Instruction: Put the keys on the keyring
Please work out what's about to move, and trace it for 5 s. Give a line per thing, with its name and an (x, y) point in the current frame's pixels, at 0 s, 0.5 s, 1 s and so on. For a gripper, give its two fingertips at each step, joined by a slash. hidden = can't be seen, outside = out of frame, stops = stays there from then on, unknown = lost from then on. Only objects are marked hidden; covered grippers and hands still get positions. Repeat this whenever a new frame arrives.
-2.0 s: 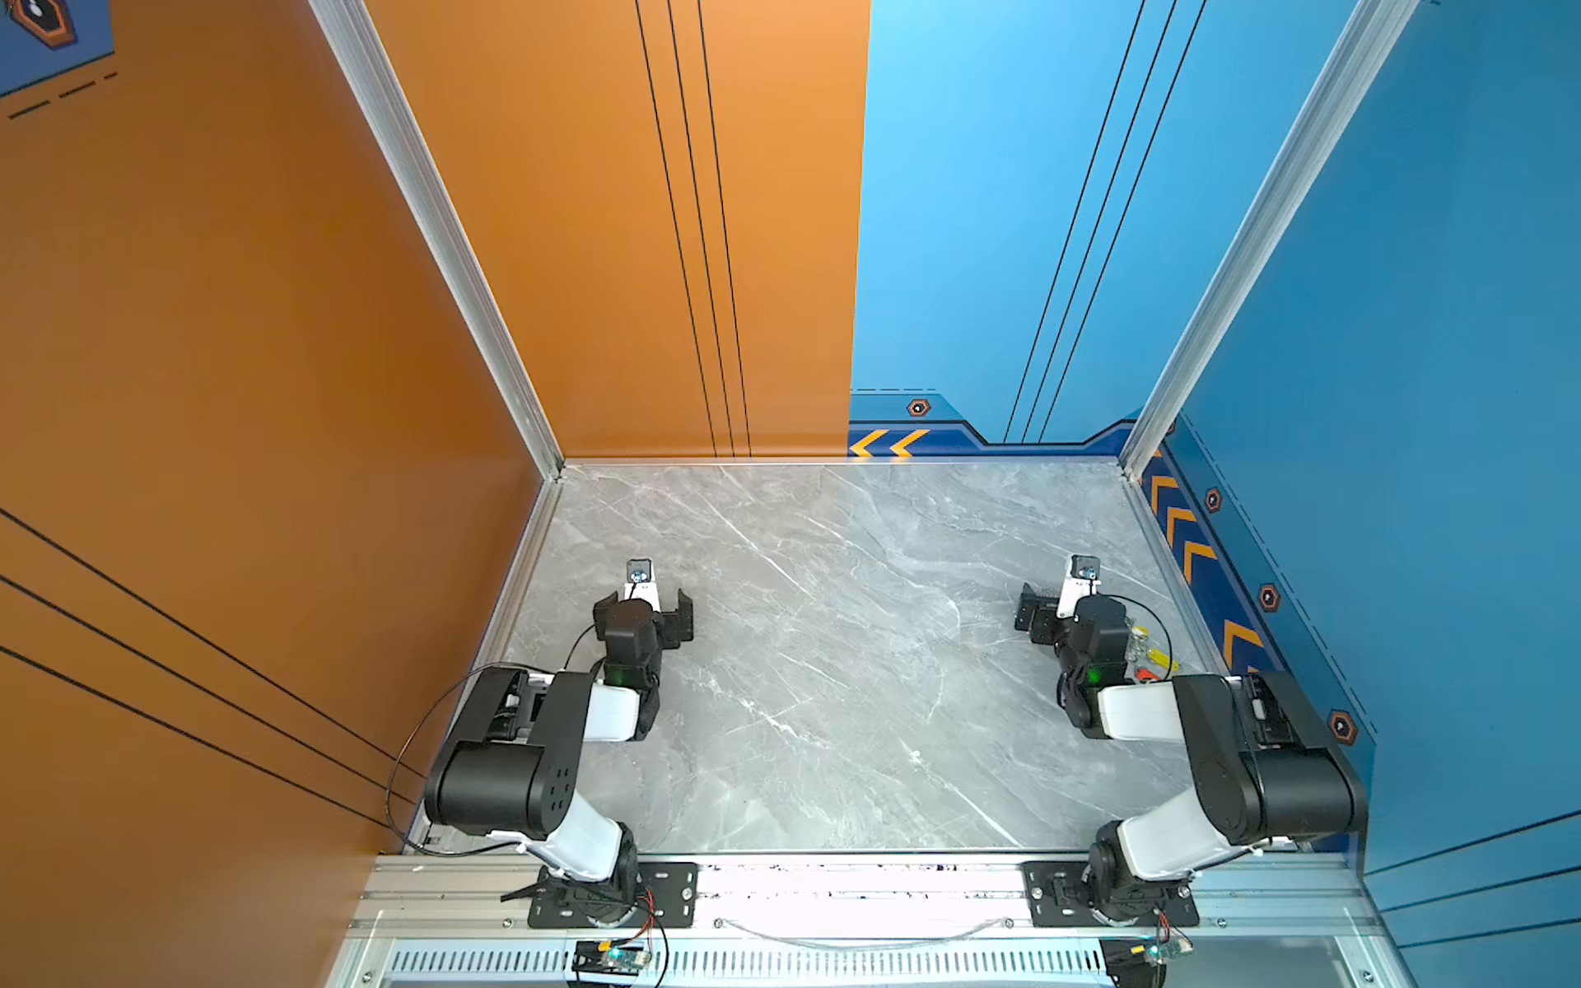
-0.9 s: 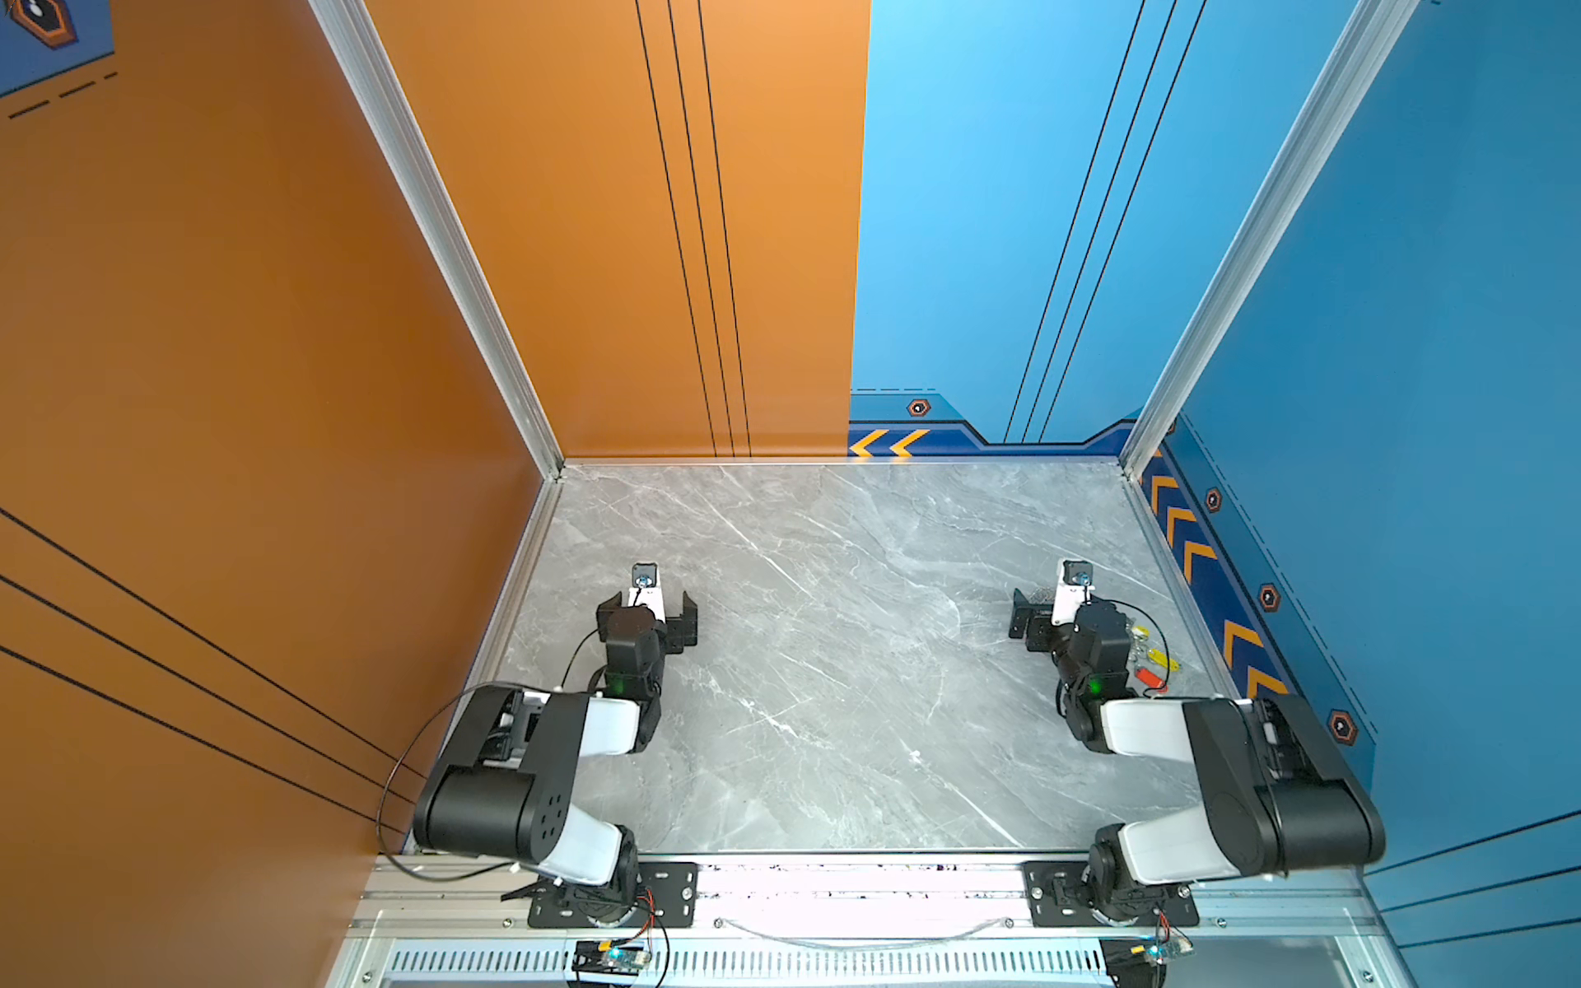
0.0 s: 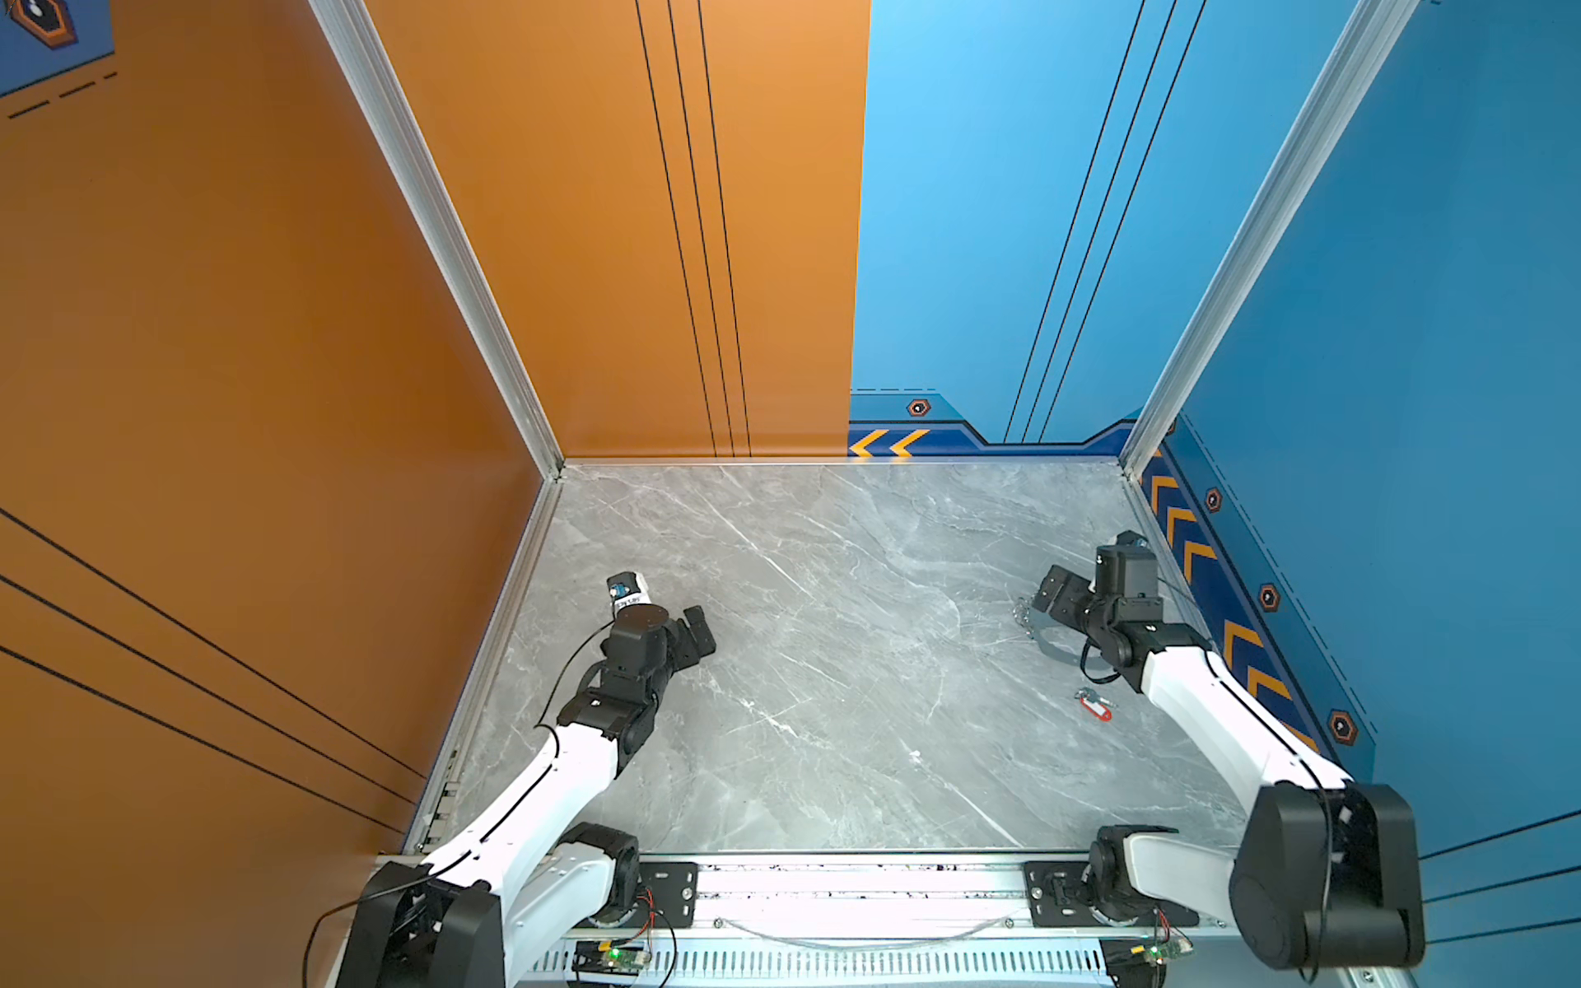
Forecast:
metal keyring disc with yellow and red tags: (1087, 647) (1087, 647) (1078, 645) (1009, 637) (880, 646) (865, 650) stops
key with red tag: (1094, 704) (1094, 704) (1094, 704) (1094, 704) hidden (1094, 704) (1094, 704) (1094, 704) (1077, 684) (1052, 657) (1052, 657)
robot's left gripper: (644, 631)/(700, 611) (666, 623)/(724, 614) (664, 622)/(724, 614) (659, 622)/(720, 613) (632, 622)/(695, 609) (661, 628)/(722, 621) stops
robot's right gripper: (1047, 583)/(1105, 611) (1013, 602)/(1068, 627) (992, 612)/(1046, 635) (902, 617)/(956, 628) (789, 646)/(845, 643) (918, 604)/(974, 615) (1076, 641)/(1131, 684) (1086, 670)/(1133, 722) (1021, 645)/(1070, 685) (966, 621)/(1013, 649) (1026, 607)/(1075, 638)

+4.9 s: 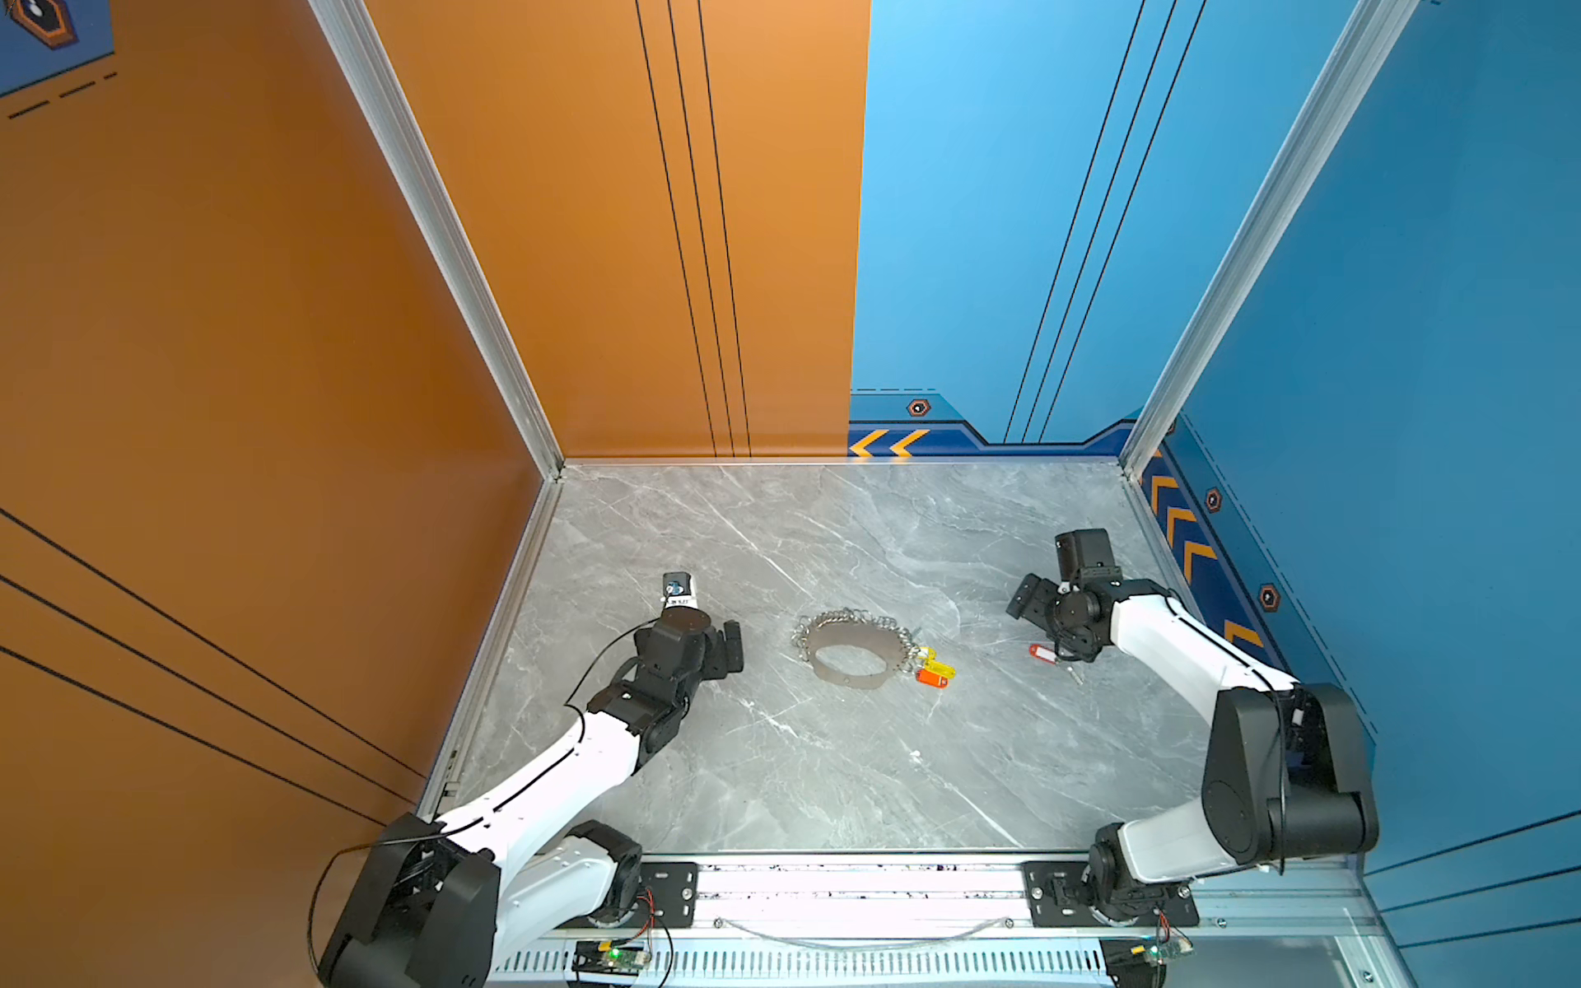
metal keyring disc with yellow and red tags: (865, 650) (865, 650) (865, 650) (865, 650) (847, 653) (807, 668) (788, 677) stops
key with red tag: (1052, 657) (1052, 657) (1008, 657) (987, 653) (978, 652) hidden hidden (978, 652) stops
robot's left gripper: (672, 629)/(732, 625) (672, 626)/(733, 623) (673, 626)/(734, 624) (676, 625)/(736, 623) (693, 623)/(754, 626) (691, 624)/(752, 623) (710, 660)/(769, 655) (723, 669)/(782, 664) (724, 671)/(782, 667) (714, 663)/(773, 659) (705, 663)/(764, 659)
robot's right gripper: (1016, 606)/(1066, 637) (1024, 629)/(1072, 659) (955, 615)/(1002, 636) (910, 617)/(957, 632) (865, 641)/(910, 645) (802, 710)/(838, 698) (829, 690)/(860, 673) (821, 700)/(852, 680) (834, 689)/(862, 674) (809, 713)/(836, 694) (816, 699)/(830, 690)

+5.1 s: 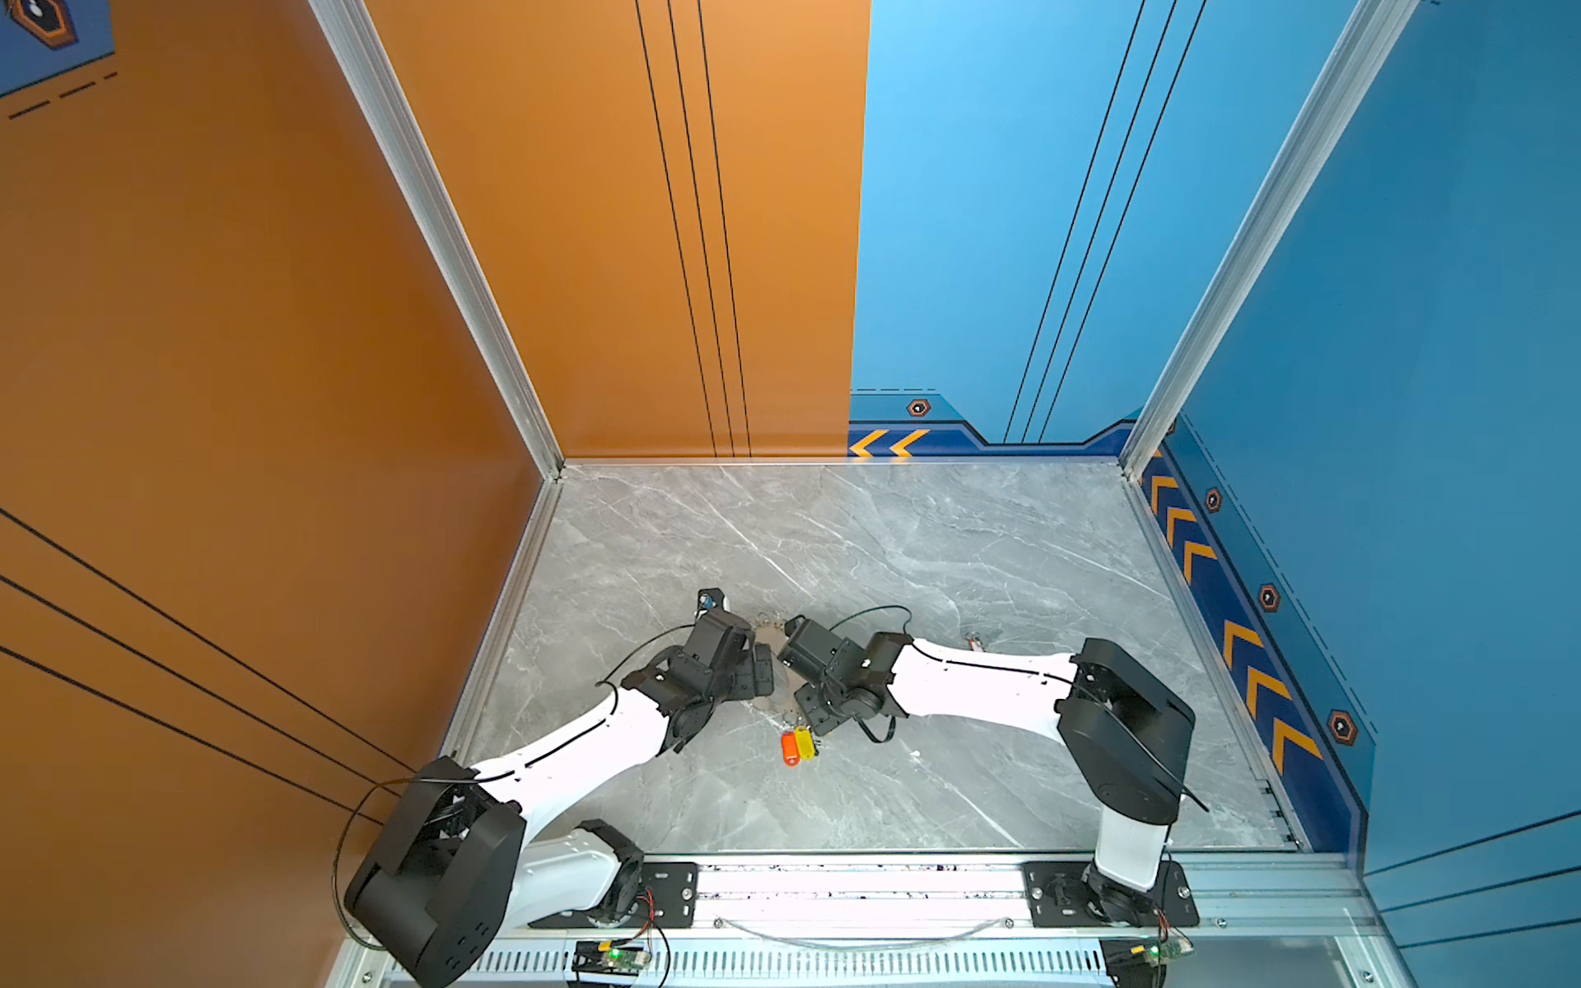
metal keyring disc with yellow and red tags: (781, 679) (779, 675) (790, 671) (805, 667) (825, 665) (838, 681) (840, 689) (852, 704) (847, 714) (862, 711) (860, 715)
robot's left gripper: (705, 664)/(764, 659) (704, 664)/(764, 660) (689, 656)/(748, 648) (735, 641)/(791, 648) (773, 631)/(820, 658) (783, 633)/(820, 662) (800, 638)/(825, 663) (816, 650)/(834, 674) (839, 663)/(848, 686) stops
robot's right gripper: (815, 703)/(828, 695) (818, 700)/(819, 699) (817, 638)/(817, 637) (825, 639)/(825, 638) (839, 631)/(840, 631) (861, 653)/(861, 653) (856, 657)/(857, 657) (858, 670)/(858, 669) stops

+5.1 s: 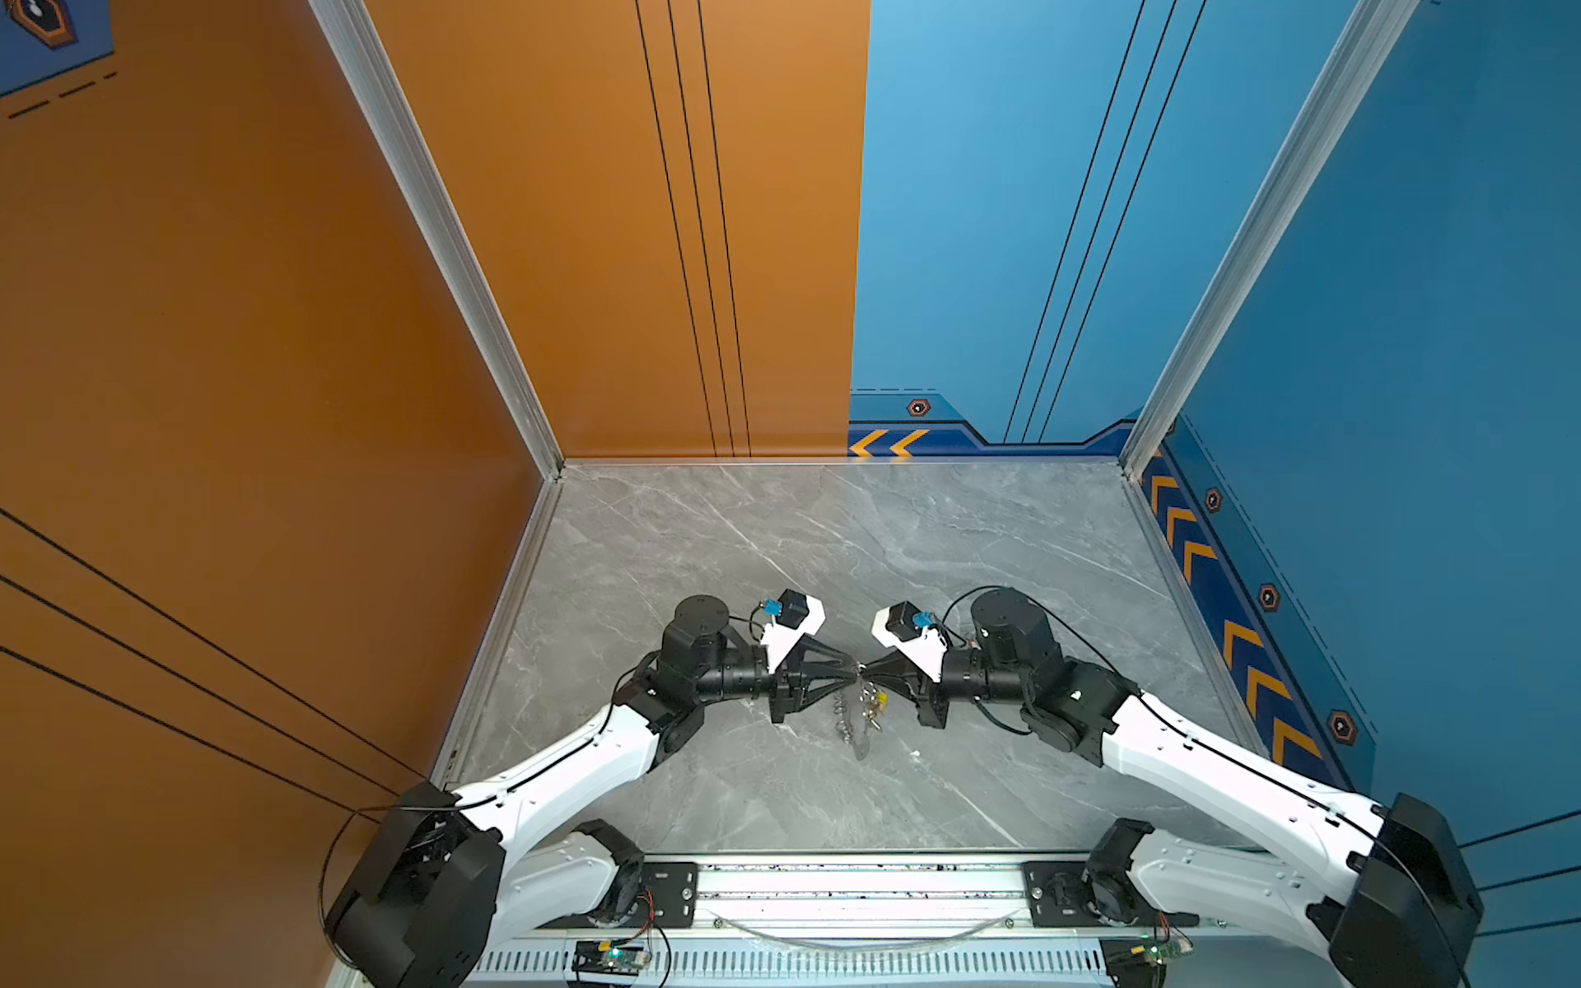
metal keyring disc with yellow and red tags: (860, 716) (860, 718) (861, 722) (860, 727) (860, 714) (876, 673) (884, 662) (871, 685) (867, 699) stops
robot's left gripper: (851, 663)/(855, 679) (855, 672)/(857, 682) (856, 677)/(858, 687) (857, 688)/(857, 688) (858, 680)/(858, 680) (889, 611)/(889, 611) (879, 612)/(879, 613) (871, 652)/(871, 652) (871, 659)/(872, 659) stops
robot's right gripper: (863, 673)/(864, 672) (862, 676)/(862, 675) (860, 681)/(860, 680) (862, 686)/(862, 685) (868, 681)/(872, 666) (920, 633)/(942, 601) (923, 636)/(946, 600) (899, 671)/(905, 645) (888, 668)/(892, 649) (882, 675)/(883, 660) (877, 675)/(877, 664)

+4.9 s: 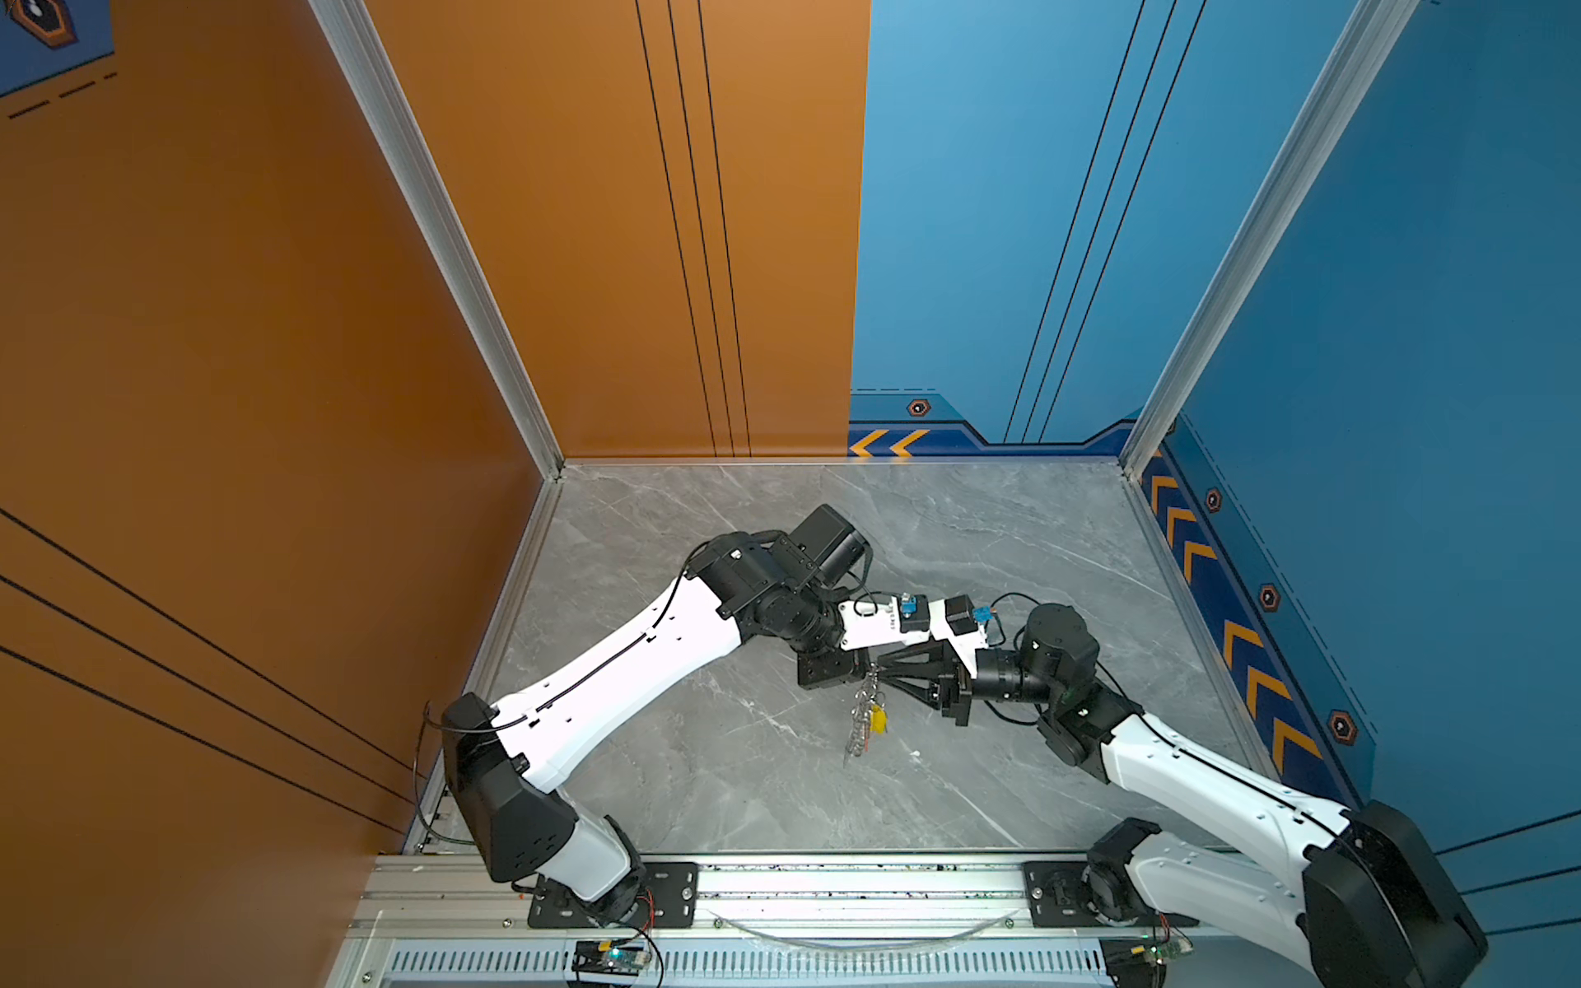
metal keyring disc with yellow and red tags: (867, 709) (872, 704) (870, 702) (871, 689) (875, 670) (871, 677) (871, 688) (865, 690) (870, 679) (881, 681) (887, 692)
robot's left gripper: (867, 669)/(867, 670) (866, 669)/(866, 669) (867, 668)/(867, 668) (874, 645)/(877, 660) (849, 610)/(858, 630) (866, 635)/(869, 650) (870, 646)/(870, 652) (873, 646)/(873, 646) (898, 636)/(898, 636) (879, 637)/(879, 637) (883, 651)/(883, 652)
robot's right gripper: (878, 675)/(878, 663) (875, 673)/(875, 665) (874, 671)/(874, 670) (880, 657)/(880, 656) (887, 644)/(887, 643) (885, 641)/(886, 640) (876, 651)/(877, 650) (877, 646)/(877, 643) (920, 651)/(934, 620) (905, 660)/(910, 642) (898, 662)/(900, 647)

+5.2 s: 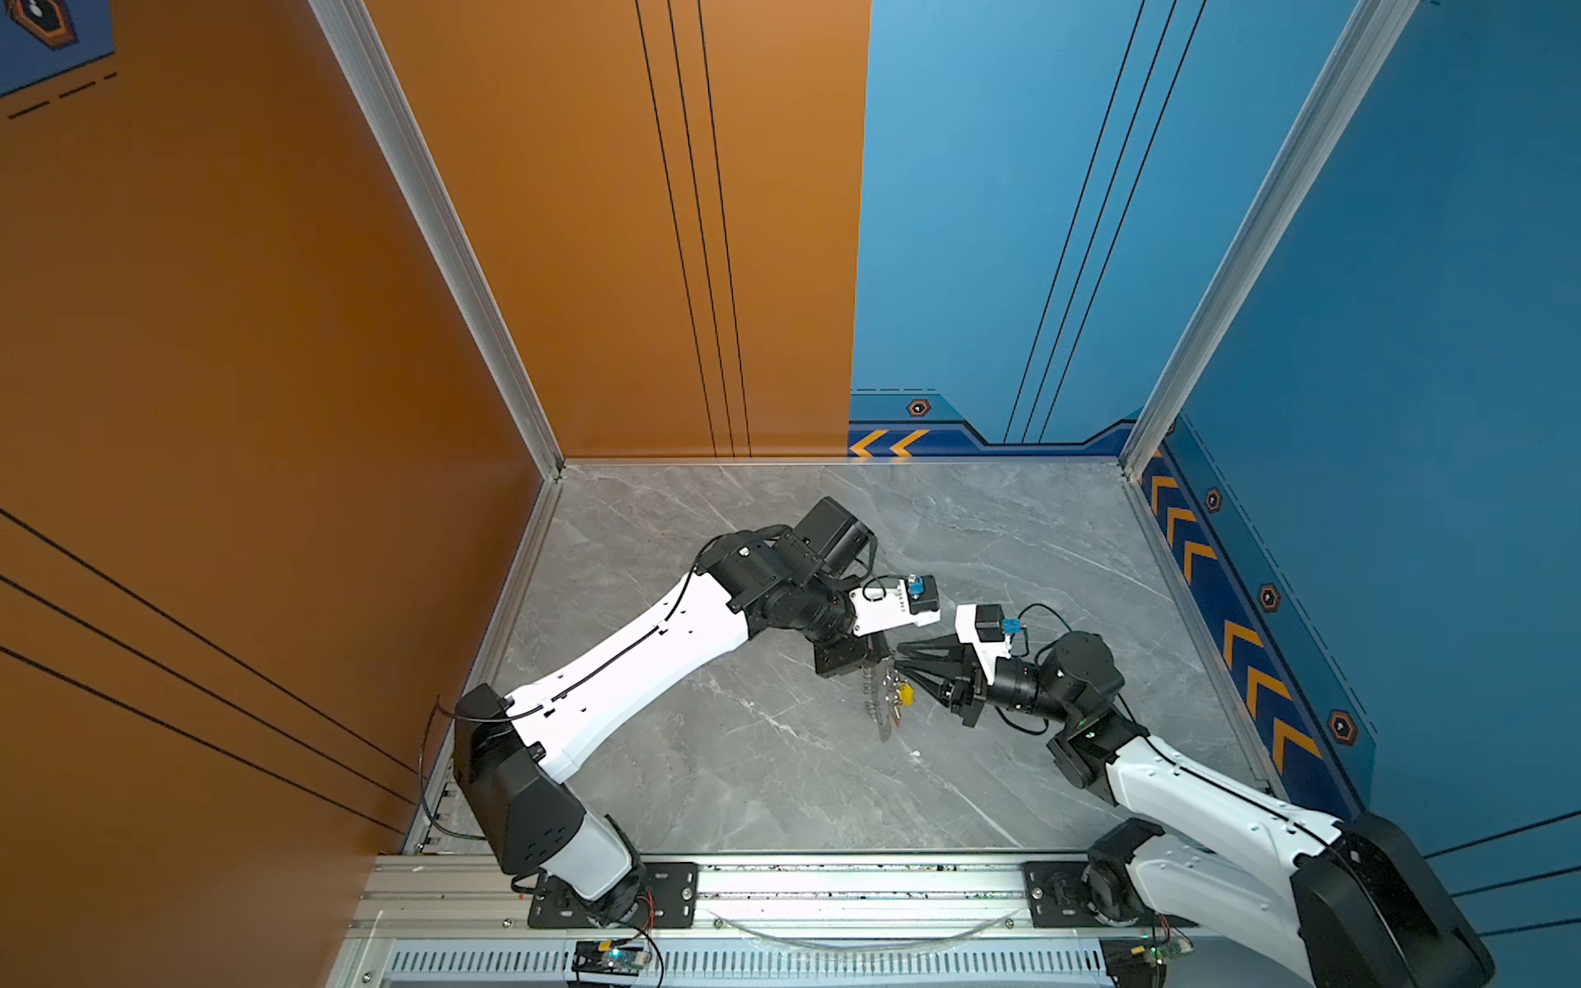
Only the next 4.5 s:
robot's left gripper: (886, 655)/(886, 655) (888, 657)/(888, 657) (883, 659)/(883, 659) (881, 645)/(883, 660) (866, 621)/(873, 643) (878, 624)/(880, 638) (881, 632)/(881, 637) (881, 635)/(881, 635) (893, 631)/(893, 631) (883, 662)/(883, 662)
robot's right gripper: (896, 662)/(898, 648) (889, 660)/(890, 652) (888, 660)/(888, 659) (893, 651)/(893, 650) (900, 637)/(900, 636) (894, 635)/(894, 634) (891, 634)/(891, 633) (890, 632)/(890, 631) (915, 648)/(927, 615) (907, 660)/(914, 635)

